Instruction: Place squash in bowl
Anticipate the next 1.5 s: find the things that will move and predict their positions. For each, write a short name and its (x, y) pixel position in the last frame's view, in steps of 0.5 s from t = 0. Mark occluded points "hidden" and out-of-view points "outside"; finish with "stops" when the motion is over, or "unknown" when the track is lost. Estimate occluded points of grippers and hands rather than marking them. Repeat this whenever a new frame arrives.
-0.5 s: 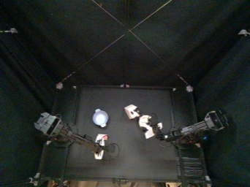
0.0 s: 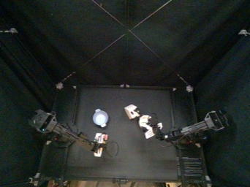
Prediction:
robot's left gripper: (102, 145) (100, 132) (98, 120) (97, 118)

